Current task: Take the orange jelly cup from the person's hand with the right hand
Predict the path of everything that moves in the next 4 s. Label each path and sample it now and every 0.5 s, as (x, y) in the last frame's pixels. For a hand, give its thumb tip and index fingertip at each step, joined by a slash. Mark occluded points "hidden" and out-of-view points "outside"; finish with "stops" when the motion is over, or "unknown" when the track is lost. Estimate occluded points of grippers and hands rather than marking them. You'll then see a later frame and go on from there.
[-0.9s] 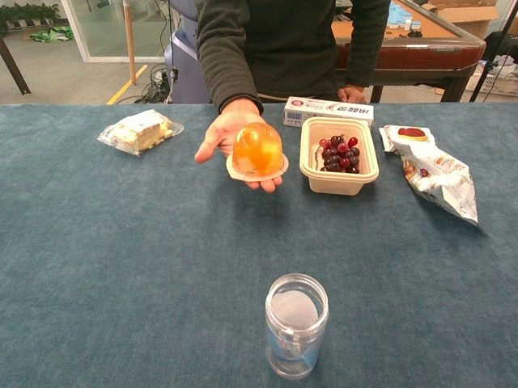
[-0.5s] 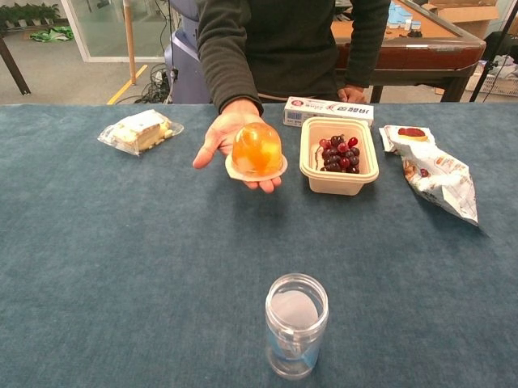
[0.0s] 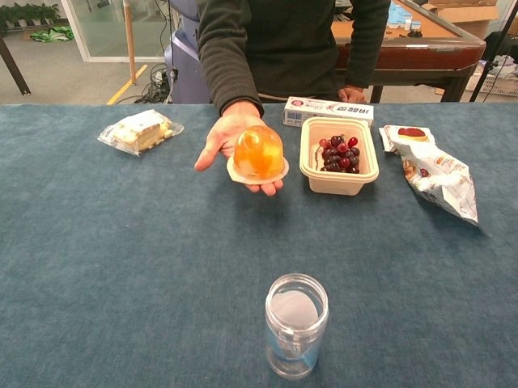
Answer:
orange jelly cup: (258, 155) (258, 153) (259, 151) (259, 150) (259, 148) (273, 140) (319, 130) (357, 188) (380, 223)
right robot hand: outside (407, 159)/(346, 86) (323, 163)/(271, 101) (268, 168)/(226, 123) (258, 170)/(235, 144) (265, 156)/(249, 134) (311, 144)/(293, 122) (351, 203)/(332, 181) (375, 238)/(355, 217)
human hand on the left: (198, 168)/(255, 190) (198, 167)/(253, 188) (199, 166)/(254, 187) (199, 164)/(253, 186) (198, 163)/(252, 184) (200, 162)/(255, 180) (201, 159)/(256, 172) (198, 159)/(253, 172) (197, 159)/(251, 171)

